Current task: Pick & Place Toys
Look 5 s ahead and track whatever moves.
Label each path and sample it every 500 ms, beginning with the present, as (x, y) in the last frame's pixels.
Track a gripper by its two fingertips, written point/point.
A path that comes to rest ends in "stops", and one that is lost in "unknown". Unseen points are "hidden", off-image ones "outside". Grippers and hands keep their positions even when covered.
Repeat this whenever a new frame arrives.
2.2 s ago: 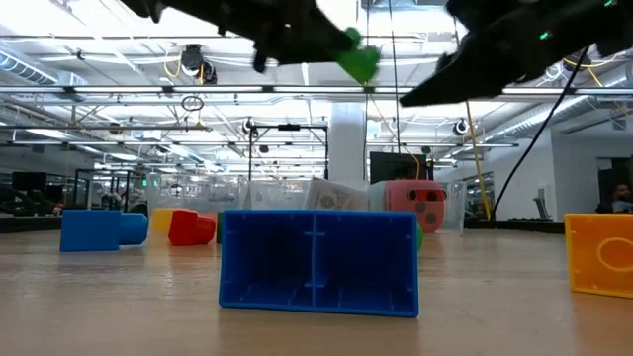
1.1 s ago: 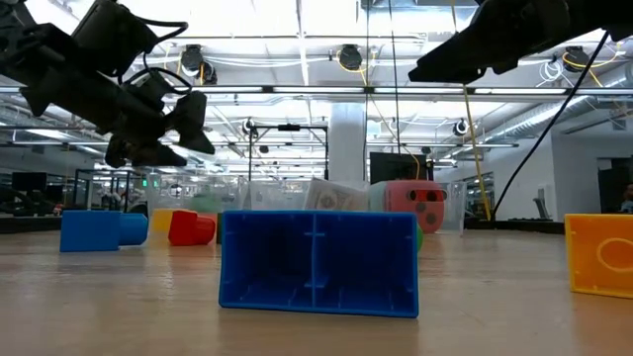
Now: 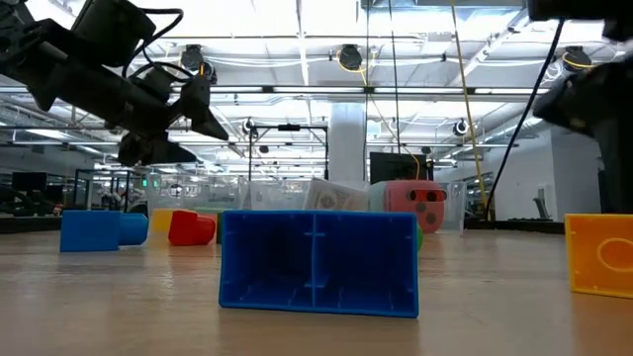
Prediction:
yellow-orange flat block: (611, 255) (592, 222) (459, 138) (352, 119) (350, 121) (348, 122) (341, 92) (331, 107) (274, 151) (217, 195) (193, 213)
robot's left gripper: (198, 158)/(229, 136) (209, 164)/(237, 136) (219, 163)/(243, 131) (251, 133)/(263, 94) (312, 146)/(334, 133) (341, 103)/(351, 81) (341, 105)/(349, 85) (331, 96)/(336, 89) (220, 143)/(226, 141) (193, 171)/(217, 163) (199, 174)/(226, 159)
robot's right gripper: outside outside (467, 100)/(458, 103) (357, 138)/(355, 139) (352, 140)/(350, 142) (348, 134)/(347, 136) (338, 100)/(337, 102) (344, 111)/(343, 117) (378, 87)/(373, 103) (366, 149)/(362, 158) (378, 180)/(373, 189)

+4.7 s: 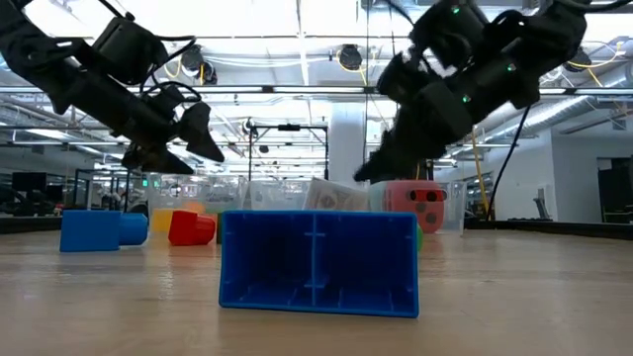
small dark blue block: hidden hidden hidden hidden (401, 187) (368, 98) (363, 107) (354, 96) (328, 100) (242, 133) (220, 170)
robot's left gripper: (195, 173)/(225, 159) (199, 175)/(226, 159) (199, 175)/(226, 159) (200, 175)/(227, 159) (227, 158)/(243, 130) (285, 107)/(291, 78) (348, 102)/(361, 81) (351, 98)/(359, 84) (332, 88)/(336, 83) (228, 137)/(235, 136) (198, 170)/(216, 168)
robot's right gripper: (361, 173)/(358, 179) (384, 206)/(379, 213) (392, 221)/(388, 221) (414, 243)/(404, 239) (401, 183)/(400, 184) (365, 108)/(364, 109) (362, 115)/(362, 116) (351, 105)/(351, 106) (356, 105)/(355, 109) (378, 99)/(375, 108) (371, 113)/(367, 122)

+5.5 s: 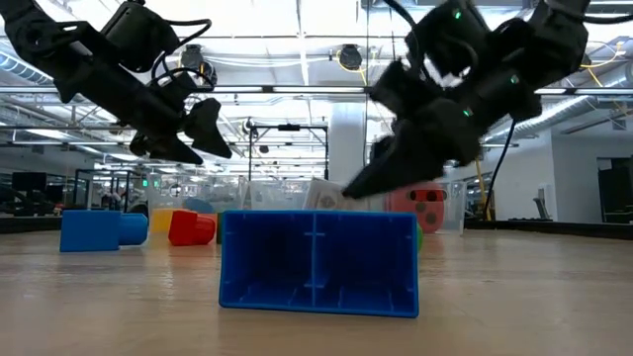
orange block: hidden hidden (433, 226) (437, 228) (440, 230) (442, 231) (440, 201) (383, 120) (386, 103) (385, 101) (360, 109)
robot's left gripper: (204, 162)/(232, 155) (205, 162)/(232, 155) (208, 163)/(234, 155) (209, 164)/(235, 155) (209, 164)/(235, 155) (210, 163)/(236, 154) (218, 163)/(242, 149) (289, 117)/(302, 77) (356, 117)/(379, 77) (392, 123)/(420, 82) (397, 119)/(407, 104)
robot's right gripper: (352, 189)/(345, 192) (434, 222)/(424, 226) (410, 188)/(411, 185) (438, 217)/(442, 214) (430, 193)/(422, 193) (437, 251)/(425, 244) (445, 220)/(435, 216) (375, 138)/(373, 122) (376, 123)/(376, 103) (375, 119)/(375, 100) (372, 119)/(370, 98)

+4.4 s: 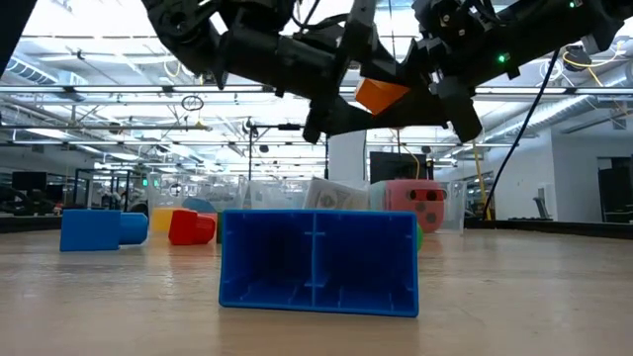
orange block: (386, 99) (380, 109) (280, 109) (216, 148) (226, 195) (231, 205) stops
large green two-stud block: (392, 237) (392, 237) (392, 237) (392, 237) (392, 237) (392, 237) (409, 238) (434, 239) stops
robot's left gripper: (386, 121)/(414, 81) (401, 115)/(411, 99) (302, 114)/(311, 104) (217, 158)/(228, 152) (208, 164)/(238, 150) (211, 161)/(237, 147) (212, 159)/(238, 145) (216, 160)/(240, 146) (217, 160)/(241, 146) (234, 155)/(253, 131) (267, 132)/(278, 91)
robot's right gripper: (374, 118)/(375, 99) (373, 120)/(370, 99) (383, 108)/(392, 83) (373, 100)/(380, 83) (367, 93)/(366, 87) (367, 117)/(361, 133) (342, 221)/(347, 219) (360, 238)/(362, 232) (358, 236)/(357, 231) (371, 228)/(366, 222) (359, 140)/(358, 130)

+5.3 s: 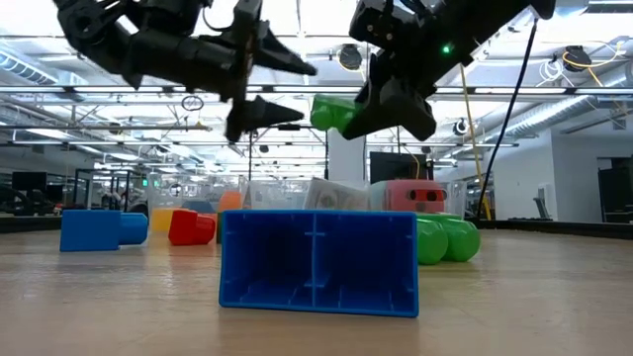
green block: (338, 116) (320, 88) (318, 85) (316, 82) (306, 88) (221, 144) (213, 165) (205, 185) (201, 197) stops
large green two-stud block: (434, 239) (434, 239) (434, 239) (434, 239) (434, 239) (434, 239) (434, 239) (433, 239) (424, 238) (351, 198) (268, 193)
robot's left gripper: (304, 116)/(315, 73) (316, 116)/(328, 73) (319, 105)/(325, 82) (321, 96)/(324, 83) (307, 103)/(311, 91) (224, 153)/(232, 146) (197, 181)/(217, 168) (200, 182)/(224, 165) (205, 174)/(227, 155) (211, 173)/(231, 153) (236, 140)/(245, 108)
robot's right gripper: (350, 129)/(352, 119) (328, 103)/(333, 93) (326, 99)/(330, 88) (327, 102)/(332, 92) (349, 80)/(355, 70) (368, 53)/(375, 48) (351, 62)/(356, 62) (396, 101)/(372, 115) (442, 236)/(399, 234) (410, 212)/(390, 210) (372, 129)/(370, 129)

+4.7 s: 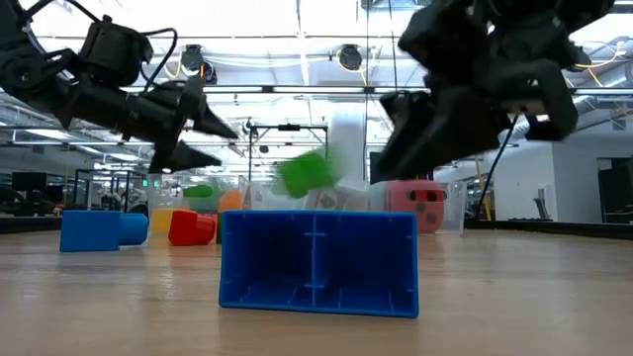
large green two-stud block: (309, 172) (241, 207) (239, 207) (238, 207) (238, 207) (228, 208) stops
light blue block: hidden hidden hidden hidden hidden (308, 218) (318, 119) (313, 75) (312, 60) (285, 92) (240, 144)
robot's left gripper: (222, 163)/(238, 138) (237, 139)/(245, 107) (237, 139)/(245, 106) (236, 143)/(244, 111) (236, 144)/(244, 112) (236, 144)/(244, 112) (251, 118)/(250, 77) (306, 77)/(306, 25) (333, 85)/(334, 38) (317, 73)/(318, 55) (225, 151)/(235, 146)
robot's right gripper: (395, 171)/(380, 169) (356, 130)/(356, 130) (305, 197)/(310, 193) (302, 231)/(305, 227) (301, 228)/(302, 226) (304, 219)/(304, 218) (324, 127)/(323, 127) (321, 87)/(321, 86) (318, 73)/(318, 73) (333, 75)/(334, 71) (354, 68)/(356, 67)

